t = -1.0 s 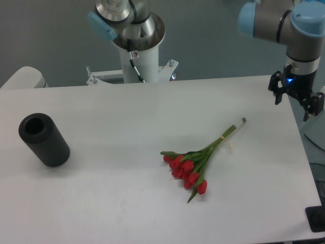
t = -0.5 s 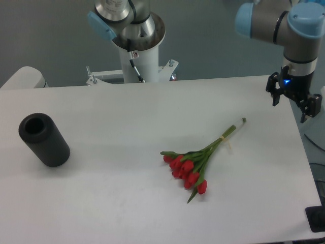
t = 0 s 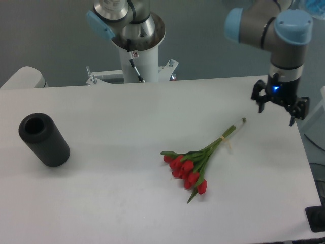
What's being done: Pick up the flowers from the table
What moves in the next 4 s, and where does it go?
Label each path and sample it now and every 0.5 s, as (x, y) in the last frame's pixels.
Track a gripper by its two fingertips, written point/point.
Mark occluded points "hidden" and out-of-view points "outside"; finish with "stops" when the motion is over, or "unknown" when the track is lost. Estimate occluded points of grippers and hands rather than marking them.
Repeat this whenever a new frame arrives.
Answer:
bouquet of red tulips: (197, 162) (197, 162) (197, 162) (197, 162) (197, 162) (197, 162) (214, 159) (234, 157) (245, 156)
gripper: (290, 123)/(262, 112) (248, 127)/(221, 117) (221, 147)/(197, 134) (216, 154)/(196, 138) (222, 153)/(199, 139) (221, 155)/(201, 143) (219, 152)/(218, 151) (245, 145)/(244, 145) (265, 131)/(265, 131)

